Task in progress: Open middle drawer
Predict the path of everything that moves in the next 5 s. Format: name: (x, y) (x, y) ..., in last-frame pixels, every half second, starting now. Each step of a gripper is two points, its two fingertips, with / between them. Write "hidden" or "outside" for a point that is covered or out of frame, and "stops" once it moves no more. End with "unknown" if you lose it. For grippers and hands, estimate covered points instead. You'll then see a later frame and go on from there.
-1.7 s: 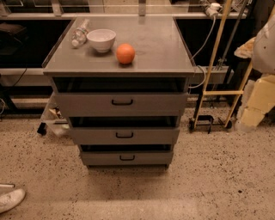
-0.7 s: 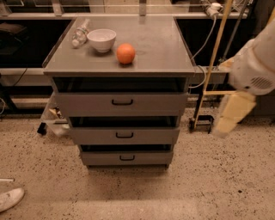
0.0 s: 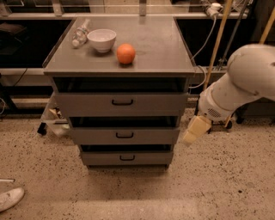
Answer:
robot gripper: (185, 144)/(202, 95) (170, 144)/(187, 103) (164, 145)/(180, 109) (160, 148)/(176, 114) (153, 153)/(168, 121) (153, 150)/(168, 120) (154, 148)/(168, 120) (155, 147)/(169, 119) (154, 149)/(169, 121) (148, 150)/(163, 123) (147, 149)/(159, 124)

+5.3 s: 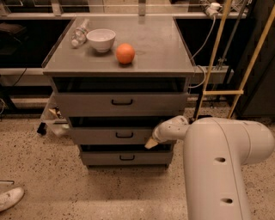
gray drawer with black handle: (125, 128) (125, 128) (125, 128) (125, 128) (125, 129) (125, 132) (125, 133) (125, 134) (125, 135) (124, 137) (124, 137)
robot gripper: (147, 147)/(158, 124) (150, 140)/(156, 129) (150, 137)/(155, 131) (151, 137)/(155, 131) (152, 138)/(156, 131) (152, 141)/(157, 135) (153, 143)/(157, 136) (153, 144)/(157, 137) (153, 146)/(158, 138) (154, 148)/(158, 141) (154, 149)/(159, 141)

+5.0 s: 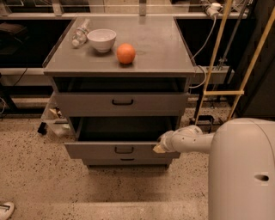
gray drawer with black handle: (124, 137) (124, 140) (124, 141) (124, 140) (124, 140) (124, 140) (124, 141) (124, 142) stops
robot gripper: (154, 149)/(159, 141) (155, 152)/(159, 144) (154, 154)/(158, 145) (156, 153)/(159, 144) (158, 151)/(162, 143) (158, 152)/(162, 143) (158, 152)/(162, 144) (159, 155)/(162, 146) (159, 155)/(162, 147) (159, 157)/(163, 148) (159, 158)/(163, 149)

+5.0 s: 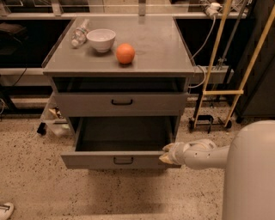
gray drawer with black handle: (124, 144) (124, 145) (124, 146) (124, 146) (124, 147) (124, 148) (124, 149) (124, 150) stops
robot gripper: (159, 158)/(163, 149) (160, 161)/(164, 152) (161, 163)/(164, 154) (161, 164)/(164, 155) (161, 165)/(164, 156) (162, 167)/(165, 158) (162, 169)/(165, 159) (163, 170)/(166, 161) (162, 171)/(166, 162) (163, 173)/(167, 163) (163, 174)/(167, 164)

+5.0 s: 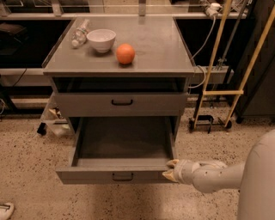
robot gripper: (163, 174)/(167, 164) (163, 175)/(167, 165) (163, 177)/(168, 166) (163, 177)/(167, 167) (163, 178)/(167, 168) (163, 179)/(168, 169) (163, 181)/(168, 170) (164, 182)/(169, 171) (165, 183)/(169, 172) stops

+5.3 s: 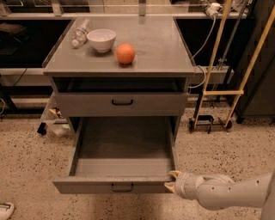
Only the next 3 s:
robot gripper: (165, 184)/(169, 173) (161, 194)/(174, 170) (160, 204)/(182, 163) (168, 202)/(197, 164) (181, 211)/(218, 174) (208, 218)/(245, 205) (220, 218)/(257, 212)

